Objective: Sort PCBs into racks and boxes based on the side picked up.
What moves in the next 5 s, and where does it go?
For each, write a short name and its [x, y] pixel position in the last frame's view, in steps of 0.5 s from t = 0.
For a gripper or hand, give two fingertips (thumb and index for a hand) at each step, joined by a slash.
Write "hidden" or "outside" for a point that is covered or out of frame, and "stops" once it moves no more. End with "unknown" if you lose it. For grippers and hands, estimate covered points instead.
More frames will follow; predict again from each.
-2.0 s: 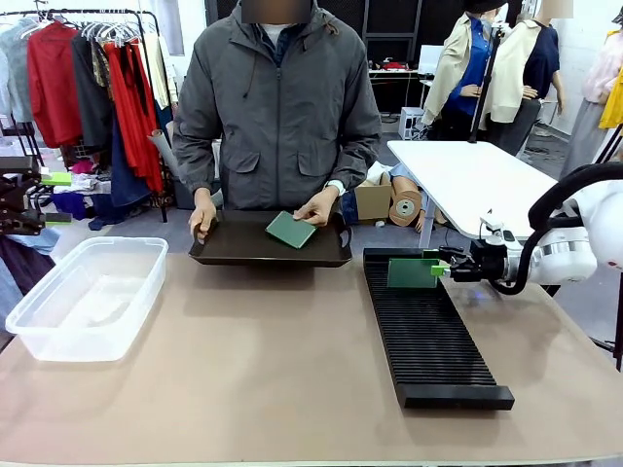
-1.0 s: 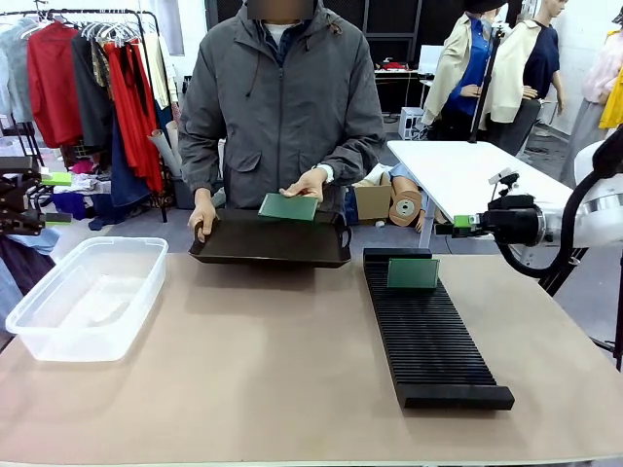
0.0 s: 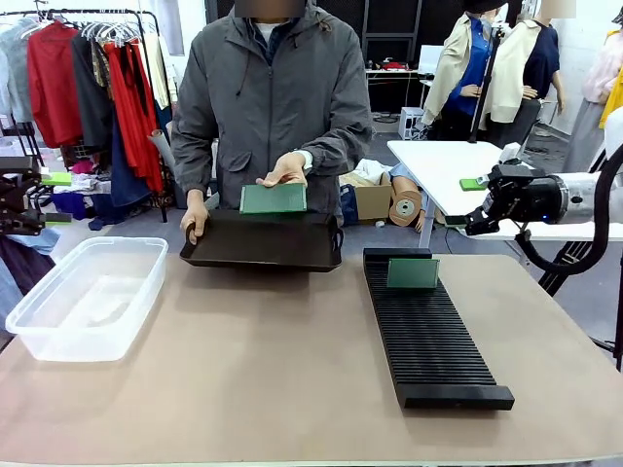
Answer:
green circuit board: [274, 198] [273, 201] [276, 201] [280, 201] [285, 202] [288, 208] [292, 213] [294, 215] [299, 215] stops
hand on the right: [264, 183]/[274, 191] [265, 186]/[273, 193] [267, 185]/[276, 193] [271, 185]/[280, 193] [276, 188]/[285, 194] [280, 192]/[288, 199] [284, 197]/[292, 203] [286, 199]/[294, 205] [291, 199]/[299, 205] stops
robot's right gripper: [445, 221]/[460, 186] [445, 224]/[460, 189] [445, 224]/[460, 189] [445, 224]/[460, 189] [439, 224]/[454, 189] [409, 218]/[419, 185] [383, 220]/[389, 188] [365, 225]/[367, 193] [351, 227]/[353, 194] [335, 227]/[335, 194] [327, 226]/[327, 193]

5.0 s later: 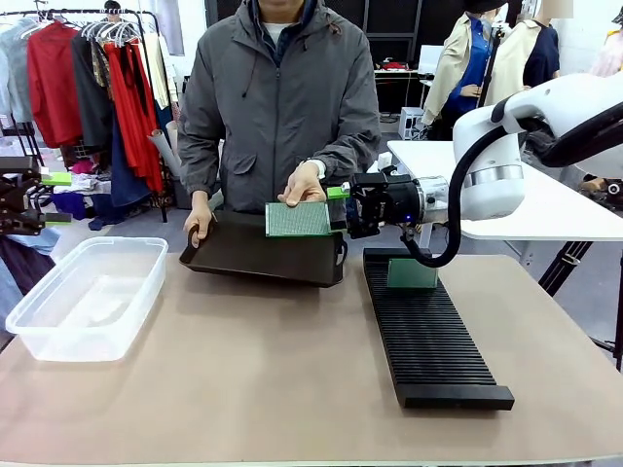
hand on the right: [291, 204]/[300, 209] [290, 203]/[299, 208] [290, 202]/[299, 208] [289, 199]/[298, 205] [288, 198]/[298, 204] [288, 198]/[298, 204] [288, 198]/[298, 204] [305, 219]/[317, 224] [324, 237]/[335, 241] [332, 241]/[340, 246] [334, 241]/[340, 246]
robot's right gripper: [327, 226]/[327, 193] [316, 227]/[317, 194] [311, 223]/[312, 200] [305, 215]/[305, 208] [302, 211]/[302, 210] stops

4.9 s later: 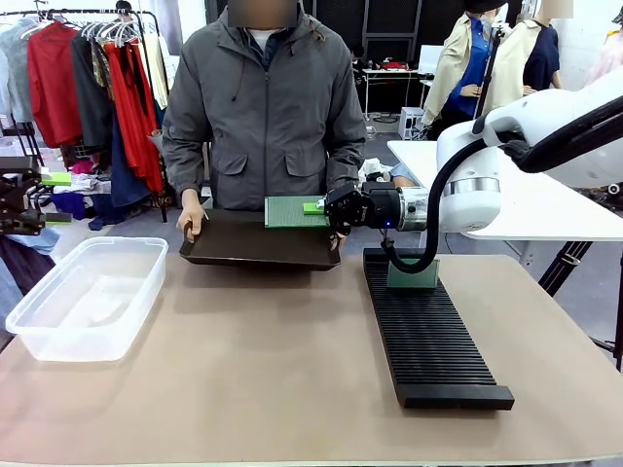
green circuit board: [296, 211] [325, 208] [353, 204] [389, 214] [405, 244] [419, 271] [426, 280] [429, 283] [431, 293] [431, 301] [431, 305]
black tray with handles: [261, 239] [264, 240] [268, 241] [273, 244] [275, 243] [277, 241] [277, 239] stops
hand on the left: [196, 233]/[182, 232] [199, 236]/[185, 234] [201, 238]/[189, 236] [205, 239]/[192, 237] [210, 237]/[197, 234] [213, 234]/[200, 231] [213, 232]/[200, 229] stops
hand on the right: [333, 241]/[340, 246] [339, 238]/[340, 246] [346, 235]/[341, 246] [351, 239]/[344, 250] [355, 239]/[347, 249] [358, 239]/[350, 248] [359, 238]/[351, 246] stops
robot's right gripper: [304, 210]/[304, 209] [326, 198]/[326, 198] [364, 204]/[364, 203] [398, 216]/[399, 215] [411, 237]/[411, 237] [426, 270]/[426, 270] [432, 279]/[433, 279] [436, 282]/[437, 283] [438, 292]/[438, 293] [436, 302]/[437, 303] [436, 306]/[436, 306]

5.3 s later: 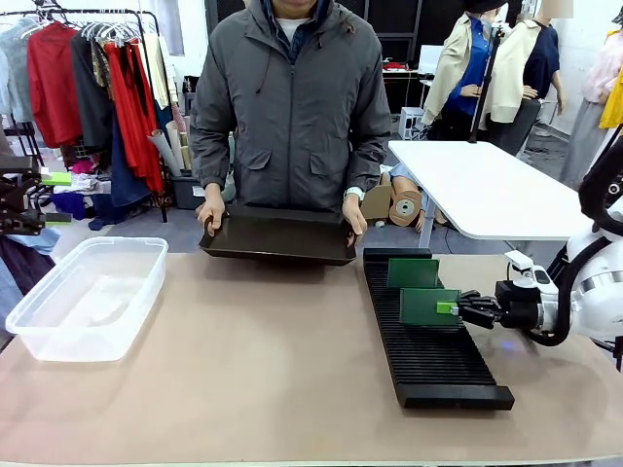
robot's right gripper: [436, 306]/[436, 306] [436, 306]/[436, 306] [436, 306]/[436, 306] [434, 305]/[434, 305] [434, 305]/[434, 306] [435, 307]/[435, 307] [434, 306]/[435, 308] [435, 296]/[442, 306] [437, 292]/[448, 308] stops

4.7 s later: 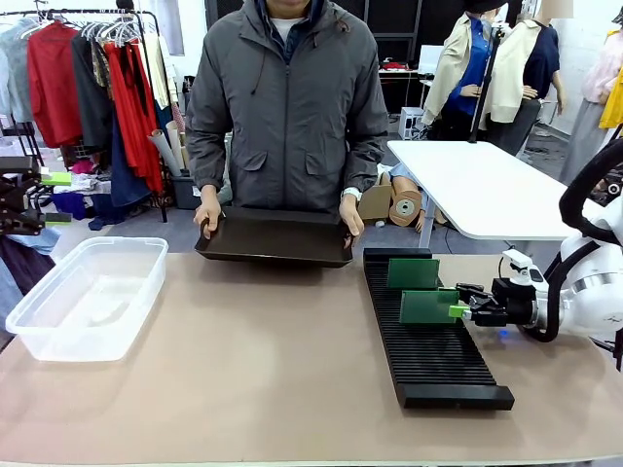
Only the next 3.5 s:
robot's right gripper: [437, 293]/[448, 309] [437, 293]/[448, 309] [437, 293]/[448, 309] [437, 292]/[449, 308] [439, 273]/[454, 287] [442, 271]/[464, 271] [452, 259]/[473, 239] [462, 242]/[481, 205]

